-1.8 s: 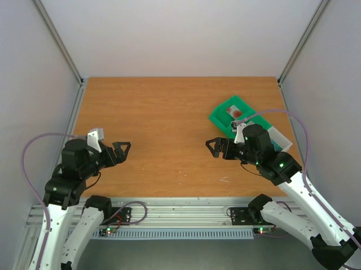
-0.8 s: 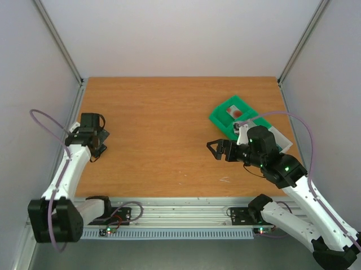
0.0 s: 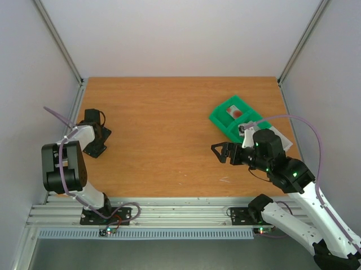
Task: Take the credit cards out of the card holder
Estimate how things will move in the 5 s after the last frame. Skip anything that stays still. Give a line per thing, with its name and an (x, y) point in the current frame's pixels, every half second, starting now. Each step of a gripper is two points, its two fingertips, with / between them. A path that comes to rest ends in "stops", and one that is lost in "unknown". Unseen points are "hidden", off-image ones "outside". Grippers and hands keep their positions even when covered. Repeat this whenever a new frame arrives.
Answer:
black card holder: (96, 148) (97, 148) (100, 148) (99, 148) (99, 148) (108, 148) (131, 148) (138, 148) (147, 148) (155, 149) (161, 150)
robot's left gripper: (93, 153)/(105, 137) (97, 151)/(110, 136) (123, 149)/(136, 135) (94, 140)/(104, 127) (88, 149)/(98, 136) (101, 151)/(111, 138) (131, 153)/(142, 141) (123, 145)/(138, 137) (134, 152)/(146, 145) (154, 158)/(165, 152) (147, 152)/(159, 151)
robot's right gripper: (212, 152)/(230, 143) (211, 151)/(229, 143) (212, 151)/(230, 143) (215, 152)/(234, 144) (217, 152)/(236, 144) (217, 152)/(235, 144) (216, 152)/(235, 144) (216, 152)/(235, 144) (217, 153)/(235, 146) stops

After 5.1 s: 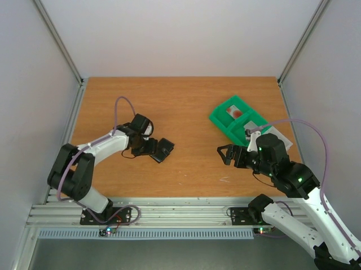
black card holder: (162, 150) (167, 154) (172, 157) (174, 159) (175, 158) (178, 160) (180, 162) (179, 165) (177, 167) stops
robot's left gripper: (147, 153)/(159, 152) (151, 155)/(158, 155) (159, 162)/(163, 161) (165, 169)/(173, 167) (165, 162)/(171, 160) (174, 159)/(174, 159) (175, 162)/(175, 162) (173, 165)/(174, 165) (172, 166)/(172, 165) (171, 166)/(172, 166) (163, 169)/(171, 166)
robot's right gripper: (218, 154)/(237, 147) (218, 154)/(237, 147) (212, 158)/(229, 153) (205, 159)/(220, 156) (202, 161)/(215, 157) (194, 166)/(203, 162) (183, 166)/(193, 163) (179, 167)/(189, 164) (181, 165)/(186, 163) (185, 165)/(185, 165) (189, 163)/(189, 163)

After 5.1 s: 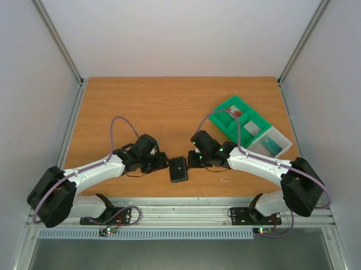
black card holder: (178, 169) (174, 169) (169, 172) (173, 172) stops
robot's left gripper: (160, 167)/(170, 164) (149, 161)/(163, 158) (148, 170)/(160, 166) (149, 171)/(159, 168) (153, 171)/(161, 168) (162, 169)/(170, 165) (178, 171)/(185, 166) (185, 171)/(190, 168) (164, 154)/(170, 151) (149, 169)/(157, 166) (153, 178)/(158, 175)
robot's right gripper: (189, 162)/(189, 162) (181, 159)/(181, 159) (176, 159)/(176, 159) (191, 166)/(191, 166) (198, 166)/(204, 164) (196, 164)/(203, 161) (199, 163)/(206, 161) (200, 166)/(207, 164) (189, 170)/(195, 168) (174, 172)/(180, 169) (182, 176)/(188, 174)

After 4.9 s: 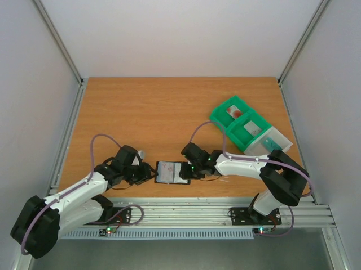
robot's left gripper: (152, 177)/(157, 175) (156, 178)/(160, 176) (162, 176)/(162, 176) stops
robot's right gripper: (181, 176)/(186, 173) (182, 175)/(188, 173) (176, 172)/(181, 170) (172, 169)/(178, 167) (170, 173)/(175, 171) (169, 173)/(172, 172) (170, 172)/(172, 172) (173, 171)/(174, 171) (172, 171)/(175, 171) (176, 170)/(177, 170) (179, 171)/(182, 170)

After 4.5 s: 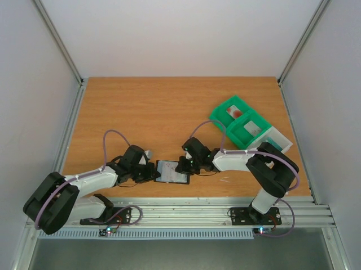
white patterned credit card: (170, 172) (173, 172) (175, 172) (179, 168) (177, 162) (169, 157) (167, 159) (168, 165) (171, 172) (172, 174) (172, 176)
robot's left gripper: (159, 176)/(159, 176) (159, 176)/(159, 176) (158, 175)/(158, 175) (152, 178)/(155, 177) (149, 166)/(157, 162) (159, 164)/(164, 161) (164, 163)/(164, 163) (165, 167)/(165, 167) (168, 175)/(168, 175) (169, 177)/(169, 177) (169, 178)/(169, 178)
robot's right gripper: (177, 170)/(178, 170) (178, 171)/(181, 170) (180, 169)/(180, 169) (185, 167)/(185, 167) (182, 161)/(182, 161) (174, 155)/(174, 155) (171, 158)/(171, 158) (178, 155)/(181, 152) (179, 167)/(181, 163) (179, 169)/(181, 164) (180, 168)/(180, 168)

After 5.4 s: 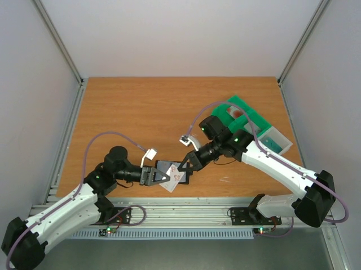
white patterned credit card: (172, 178) (173, 174) hidden hidden hidden (252, 128) (252, 128) (252, 128) hidden hidden (252, 128)
robot's left gripper: (169, 179)/(169, 179) (160, 170)/(168, 173) (145, 162)/(160, 164) (142, 161)/(160, 164) (143, 163)/(160, 165) (145, 166)/(163, 167) (146, 166)/(163, 167) (145, 163)/(162, 165) (144, 163)/(162, 165) (144, 166)/(161, 165) (152, 166)/(163, 164)
robot's right gripper: (180, 170)/(180, 170) (183, 163)/(183, 163) (201, 145)/(201, 145) (236, 133)/(236, 133) (255, 124)/(255, 124) (254, 118)/(254, 118) (256, 120)/(256, 120) (255, 122)/(256, 122) (258, 122)/(262, 124) (246, 127)/(252, 130) (215, 147)/(221, 148)

